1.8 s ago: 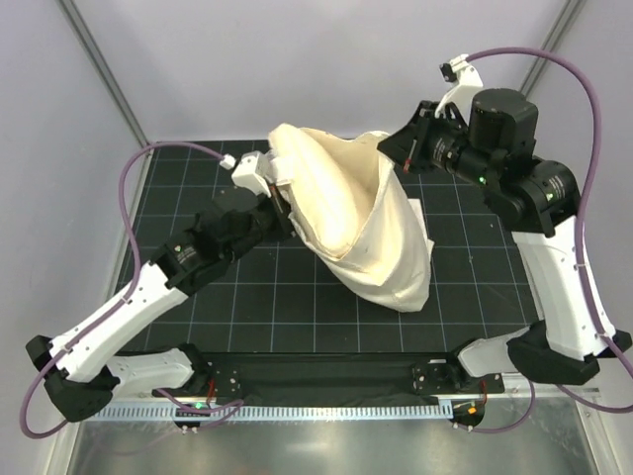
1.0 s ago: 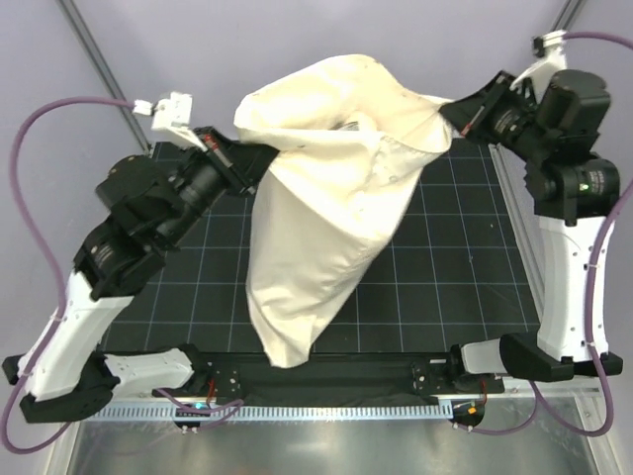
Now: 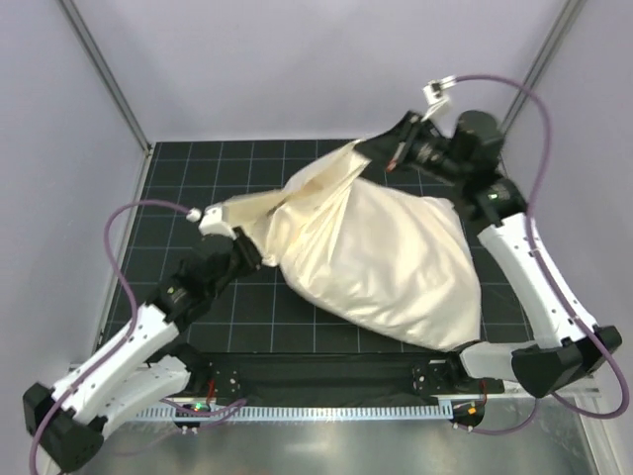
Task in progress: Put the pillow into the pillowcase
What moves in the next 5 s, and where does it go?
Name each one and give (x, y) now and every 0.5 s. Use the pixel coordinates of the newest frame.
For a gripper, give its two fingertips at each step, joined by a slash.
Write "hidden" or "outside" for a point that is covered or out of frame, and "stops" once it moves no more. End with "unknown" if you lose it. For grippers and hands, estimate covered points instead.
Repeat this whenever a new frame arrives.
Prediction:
cream pillowcase: (371, 252) (356, 266) (346, 274) (349, 274) (350, 270) (341, 242) (341, 222) (346, 226) (346, 226) (343, 223) (342, 221)
robot's left gripper: (254, 249)/(262, 247) (155, 262)/(179, 238) (164, 254)/(198, 232) (204, 250)/(239, 235) (255, 260)/(258, 259) (238, 192)/(238, 192) (184, 199)/(214, 180) (218, 253)/(245, 233) (236, 213)/(245, 205) (221, 190)/(221, 190) (197, 202)/(198, 202)
robot's right gripper: (356, 145)/(357, 145) (242, 197)/(244, 196) (213, 214)/(239, 203) (359, 192)/(388, 198) (422, 223)/(449, 241) (434, 210)/(435, 210) (446, 153)/(471, 173) (439, 229)/(462, 252) (434, 257)/(450, 278) (451, 258)/(451, 259) (459, 250)/(459, 251)

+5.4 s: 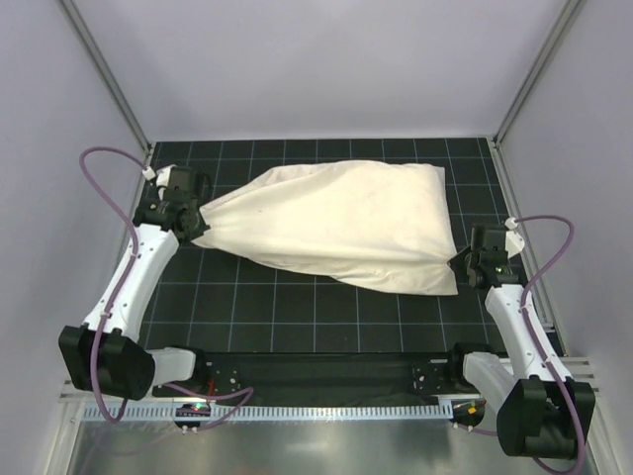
cream pillowcase: (344, 223) (338, 229) (336, 229) (336, 229) (335, 229) (335, 228) (332, 227) (330, 226) (320, 218) (312, 211) (311, 206)
robot's left gripper: (190, 234)/(190, 234) (202, 255)/(203, 254) (178, 233)/(210, 216) (232, 200)/(257, 185) (270, 191)/(270, 191) (246, 164)/(252, 158) (263, 174)/(278, 160) (280, 177)/(281, 177) (253, 152)/(264, 149) (218, 145)/(248, 136) (216, 161)/(247, 150)
robot's right gripper: (454, 264)/(454, 264) (444, 267)/(460, 284) (454, 237)/(475, 259) (445, 222)/(466, 243) (442, 217)/(464, 237) (438, 217)/(460, 236) (433, 213)/(455, 232) (434, 212)/(455, 230) (429, 212)/(449, 230) (396, 224)/(420, 238) (403, 215)/(404, 216)

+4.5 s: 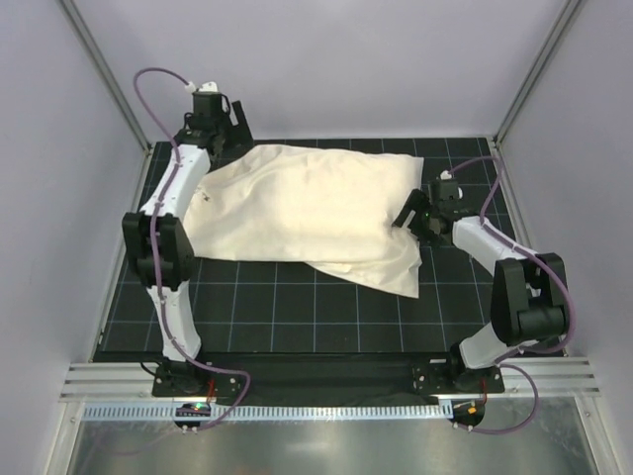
cream pillowcase: (312, 211) (311, 206) (350, 203) (346, 207) (315, 212) (315, 208) (315, 196) (318, 188) (346, 170) (346, 186) (344, 180)
robot's left gripper: (218, 145)/(248, 136) (216, 162)/(247, 150) (218, 163)/(250, 151) (240, 172)/(273, 164) (272, 246)/(306, 241) (335, 265)/(366, 257) (351, 248)/(376, 239) (346, 224)/(347, 224) (340, 161)/(341, 161) (342, 160)/(343, 160) (320, 155)/(321, 155)
robot's right gripper: (396, 224)/(420, 238) (403, 215)/(404, 216) (423, 173)/(425, 174) (417, 248)/(420, 249) (411, 233)/(441, 248) (405, 217)/(426, 237) (404, 208)/(405, 208) (403, 208)/(404, 209) (414, 118)/(415, 119) (432, 109)/(433, 109) (418, 102)/(420, 103)

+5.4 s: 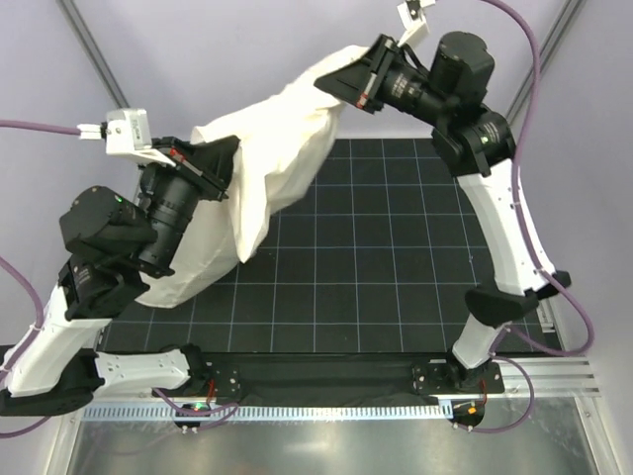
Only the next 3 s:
cream pillowcase: (247, 178) (271, 204) (295, 230) (315, 240) stops
robot's left gripper: (232, 134)/(233, 134) (298, 183)/(299, 183) (357, 243)/(358, 243) (393, 282)/(428, 293) (362, 250)/(399, 252) (234, 241)/(269, 232) (189, 259)/(222, 250)
robot's right gripper: (322, 80)/(323, 81) (357, 117)/(358, 118) (402, 190)/(403, 191) (428, 180)/(443, 196) (436, 170)/(460, 188) (429, 215)/(454, 224) (444, 241)/(475, 247)

